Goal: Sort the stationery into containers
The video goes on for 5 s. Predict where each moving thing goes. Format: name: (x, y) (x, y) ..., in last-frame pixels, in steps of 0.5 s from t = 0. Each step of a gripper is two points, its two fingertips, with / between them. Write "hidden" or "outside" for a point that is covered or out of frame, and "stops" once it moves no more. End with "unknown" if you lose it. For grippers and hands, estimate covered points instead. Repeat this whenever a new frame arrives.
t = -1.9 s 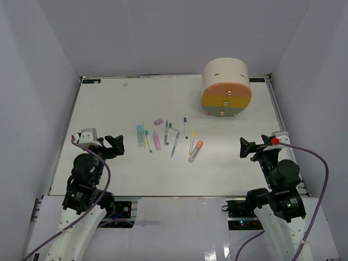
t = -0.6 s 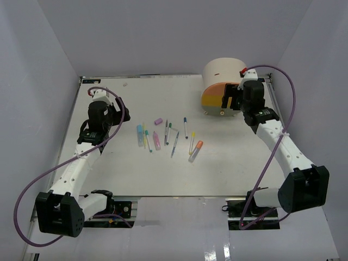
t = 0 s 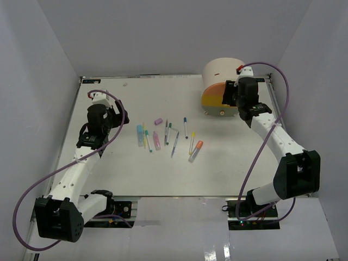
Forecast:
orange drawer: (227, 89) (227, 89) (227, 89) (227, 89) (227, 93) (228, 96) stops
robot's right gripper: (224, 95)/(235, 95) (225, 93)/(234, 93) (226, 90)/(231, 90) (227, 90)/(231, 91) (227, 98)/(231, 98) (227, 102)/(231, 102) (227, 104)/(231, 104) (219, 108)/(233, 108) (186, 134)/(199, 130) (187, 143)/(195, 142) (188, 145)/(192, 145)

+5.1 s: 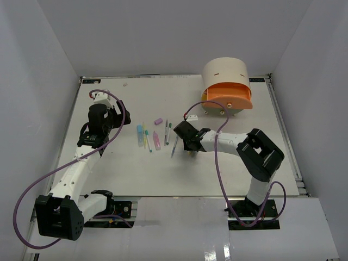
robot's right gripper: (188, 145)/(192, 145) (192, 145)/(193, 145) (197, 111)/(198, 111) (225, 86)/(226, 85) (226, 87)/(227, 86) (229, 87)/(230, 86) (229, 88)/(234, 83) (205, 95)/(219, 82) (174, 116)/(188, 110) (176, 123)/(188, 121) (181, 126)/(190, 125)

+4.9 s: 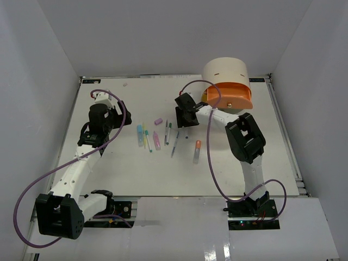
blue-capped marker: (186, 128) (188, 112) (190, 97) (191, 88) hidden hidden hidden hidden (232, 96) stops
robot's left gripper: (112, 117)/(129, 113) (112, 116)/(129, 113) (112, 116)/(129, 113) (112, 116)/(129, 113) (112, 116)/(129, 113) (112, 117)/(129, 113) (113, 117)/(130, 113) (131, 129)/(147, 125) (140, 150)/(155, 146) (144, 150)/(154, 148) (147, 149)/(153, 148)
robot's right gripper: (181, 126)/(190, 124) (185, 126)/(187, 126) (183, 115)/(184, 114) (207, 80)/(208, 79) (223, 85)/(224, 83) (225, 87)/(227, 84) (223, 89)/(230, 80) (224, 102)/(242, 93) (221, 122)/(238, 119) (222, 130)/(238, 127) (222, 130)/(238, 128)

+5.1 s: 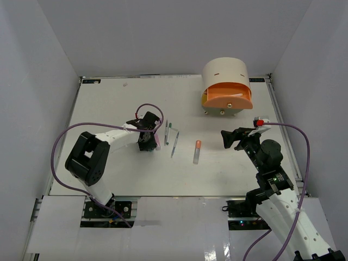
teal-capped marker: (148, 141) (149, 141) (153, 128) (166, 114) (176, 115) (177, 120) (181, 116) (197, 105) (219, 95) (228, 94) (225, 97)
robot's left gripper: (147, 149)/(152, 148) (149, 149)/(151, 148) (151, 139)/(152, 139) (161, 119)/(162, 120) (171, 120)/(172, 122) (172, 124)/(173, 126) (172, 125)/(173, 126) (163, 115)/(174, 130) (146, 110)/(162, 117) stops
robot's right gripper: (222, 130)/(238, 128) (222, 131)/(238, 128) (218, 132)/(233, 128) (202, 117)/(215, 111) (184, 113)/(195, 108) (180, 112)/(187, 110) (181, 112)/(182, 112) (188, 106)/(189, 105) (232, 87)/(233, 87) (236, 87)/(239, 87) (234, 85)/(245, 90)

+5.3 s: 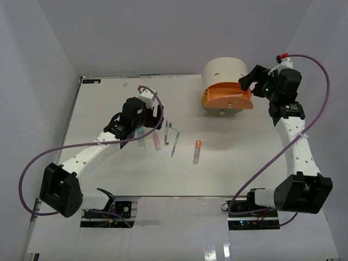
green-capped marker: (169, 134) (169, 134) (169, 134) (169, 134) (169, 134) (169, 134) (171, 130) (173, 126) stops
robot's left gripper: (146, 112)/(163, 118) (158, 119)/(174, 121) (165, 134)/(174, 134) (166, 135)/(173, 136) (166, 136)/(172, 136) (167, 136)/(169, 136) (168, 132)/(169, 132) (171, 116)/(172, 117) (172, 125)/(173, 126) stops
robot's right gripper: (240, 79)/(255, 84) (241, 103)/(258, 105) (227, 124)/(242, 124) (225, 128)/(240, 127) (225, 128)/(240, 127) (225, 128)/(240, 127) (224, 130)/(239, 128) (209, 124)/(221, 120) (185, 117)/(196, 113) (177, 118)/(185, 116) (178, 118)/(181, 117)

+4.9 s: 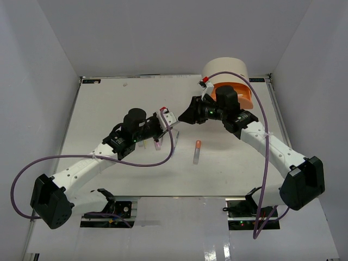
green-capped marker: (175, 125) (175, 124) (202, 102) (221, 94) (227, 91) (226, 92) (226, 92) (226, 92) (226, 91) (227, 90) (227, 88)
robot's left gripper: (172, 125)/(173, 127) (170, 124)/(173, 129) (157, 111)/(171, 124) (134, 102)/(152, 105) (134, 102)/(151, 105) (133, 102)/(151, 105) (128, 102)/(147, 103) stops
robot's right gripper: (178, 118)/(182, 117) (178, 118)/(179, 118) (211, 95)/(212, 95) (238, 83)/(240, 83) (233, 84)/(243, 88) (240, 84)/(257, 87) (219, 118)/(236, 117) (220, 112)/(238, 113) (220, 105)/(238, 106) (220, 100)/(238, 101) (218, 99)/(235, 101)

